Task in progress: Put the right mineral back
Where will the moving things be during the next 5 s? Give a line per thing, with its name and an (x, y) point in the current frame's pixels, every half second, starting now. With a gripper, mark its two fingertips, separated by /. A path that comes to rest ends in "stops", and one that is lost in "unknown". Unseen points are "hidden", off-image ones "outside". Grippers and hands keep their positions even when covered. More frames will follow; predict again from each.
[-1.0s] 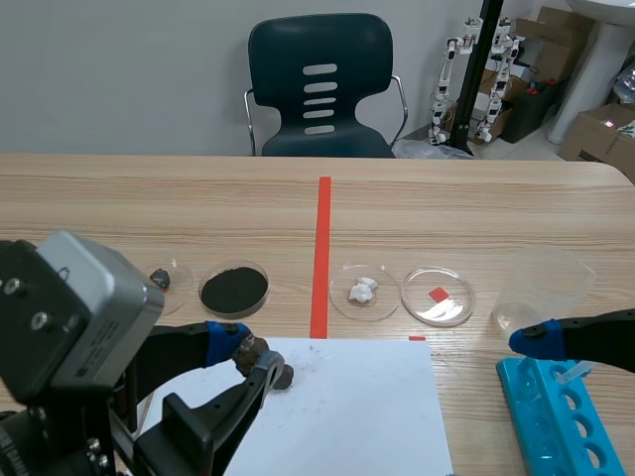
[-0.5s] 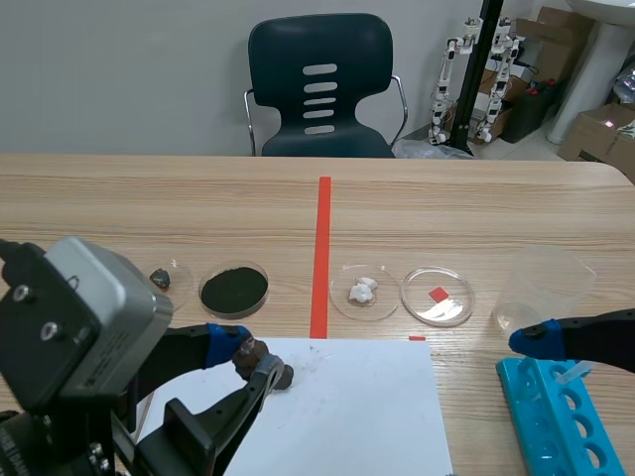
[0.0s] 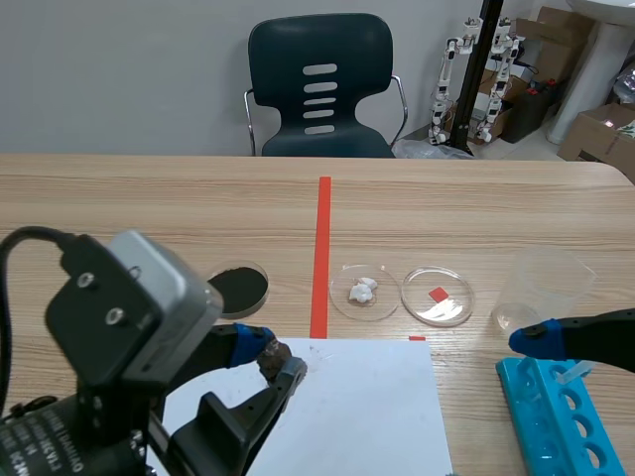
brown mineral rock: (275, 361) (316, 378) hidden hidden hidden hidden hidden hidden hidden hidden hidden
left gripper: (270, 340)/(298, 366) (310, 363)/(334, 382) (324, 362)/(349, 379) (339, 360)/(364, 376) (350, 364)/(377, 379) (345, 361)/(383, 382) (330, 353)/(395, 386) (326, 348)/(401, 383) stops

